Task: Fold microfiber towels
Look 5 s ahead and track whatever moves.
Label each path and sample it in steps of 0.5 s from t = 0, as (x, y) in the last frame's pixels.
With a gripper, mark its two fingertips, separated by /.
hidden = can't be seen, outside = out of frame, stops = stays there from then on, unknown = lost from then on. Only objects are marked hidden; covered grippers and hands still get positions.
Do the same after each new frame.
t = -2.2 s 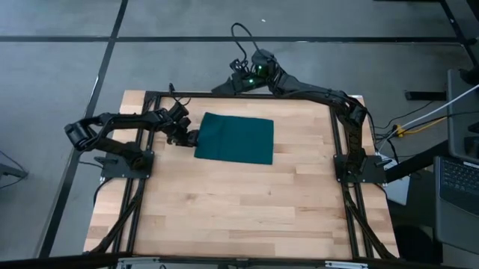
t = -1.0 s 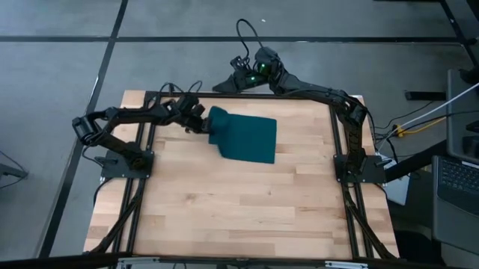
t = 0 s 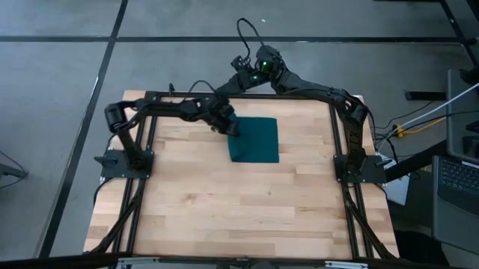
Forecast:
robot's left gripper: (240, 135)/(240, 135) (248, 136)/(248, 136) (246, 151)/(246, 151) (250, 147)/(253, 147) (249, 143)/(253, 143) (244, 140)/(248, 140) (240, 136)/(245, 137) (236, 140)/(241, 142) stops
robot's right gripper: (216, 89)/(215, 90) (224, 79)/(222, 80) (225, 78)/(222, 78) (228, 75)/(225, 76) (235, 62)/(235, 63) (271, 90)/(276, 89) (282, 124)/(289, 125) (276, 126)/(284, 127) (271, 129)/(278, 130) (260, 137)/(267, 138) (267, 135)/(273, 136)

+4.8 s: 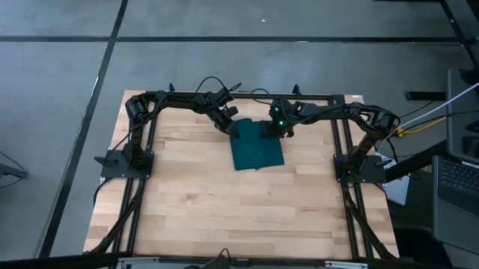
teal microfiber towel: (256, 144) (256, 144) (256, 144) (255, 144) (254, 141) (256, 132) (255, 134) (251, 138) (246, 140) stops
robot's left gripper: (237, 137)/(240, 138) (237, 137)/(240, 138) (237, 136)/(241, 138) (238, 136)/(241, 138) (237, 135)/(241, 137) (237, 133)/(241, 134) (239, 132)/(242, 133) (241, 132)/(244, 132) (236, 135)/(238, 135) (228, 139)/(230, 140) (229, 143)/(229, 143)
robot's right gripper: (260, 137)/(266, 138) (270, 135)/(278, 136) (272, 135)/(280, 135) (265, 136)/(269, 137) (264, 132)/(264, 132) (259, 118)/(259, 118) (260, 122)/(260, 122) (255, 125)/(255, 125) (247, 128)/(247, 128) (245, 127)/(245, 127) (240, 124)/(240, 124)

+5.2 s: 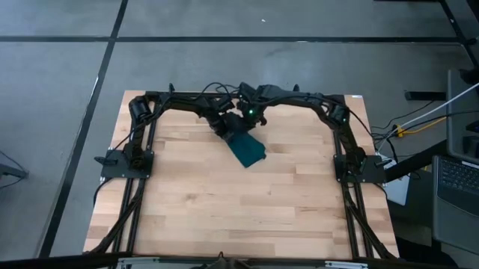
robot's left gripper: (229, 143)/(229, 143) (230, 142)/(230, 142) (231, 142)/(231, 142) (232, 140)/(232, 140) (233, 139)/(233, 139) (234, 123)/(235, 123) (223, 100)/(224, 101) (215, 102)/(216, 103) stops
robot's right gripper: (239, 134)/(239, 134) (229, 135)/(234, 135) (232, 139)/(238, 140) (235, 128)/(239, 128) (241, 119)/(246, 118) (258, 107)/(263, 105) (254, 120)/(259, 120) (256, 135)/(261, 134) (251, 137)/(256, 137) (249, 135)/(251, 135) (244, 128)/(245, 128)

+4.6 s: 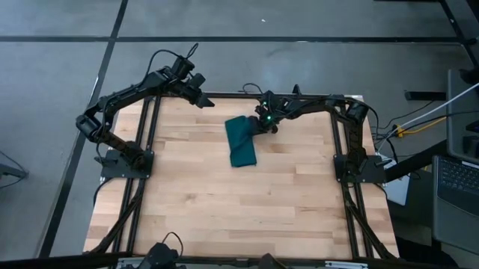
robot's left gripper: (213, 105)/(214, 106) (213, 105)/(214, 106) (212, 106)/(214, 107) (212, 106)/(214, 106) (212, 106)/(214, 106) (212, 105)/(214, 106) (212, 105)/(214, 106) (213, 104)/(214, 105) (236, 116)/(237, 118) (250, 114)/(251, 115) (226, 119)/(226, 119)
robot's right gripper: (250, 135)/(250, 135) (246, 128)/(246, 128) (247, 127)/(248, 128) (246, 127)/(250, 127) (249, 128)/(249, 128) (243, 116)/(243, 116) (239, 118)/(239, 118) (229, 104)/(233, 106) (228, 79)/(231, 81) (236, 63)/(238, 64) (237, 64)/(239, 65)

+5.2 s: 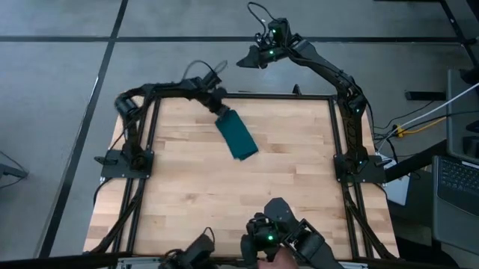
robot's left gripper: (228, 118)/(228, 118) (234, 108)/(234, 108) (226, 124)/(226, 124) (238, 118)/(238, 118) (248, 140)/(248, 140) (257, 141)/(257, 141) (239, 81)/(239, 81) (187, 70)/(188, 71) (163, 89)/(163, 89) (122, 98)/(122, 99) (135, 116)/(135, 116)
robot's right gripper: (237, 64)/(239, 66) (235, 62)/(237, 64) (234, 65)/(236, 66) (234, 66)/(236, 67) (236, 78)/(238, 79) (236, 81)/(236, 81) (263, 63)/(262, 58) (284, 79)/(282, 72) (294, 93)/(293, 86) (310, 109)/(308, 101) (303, 126)/(302, 118)

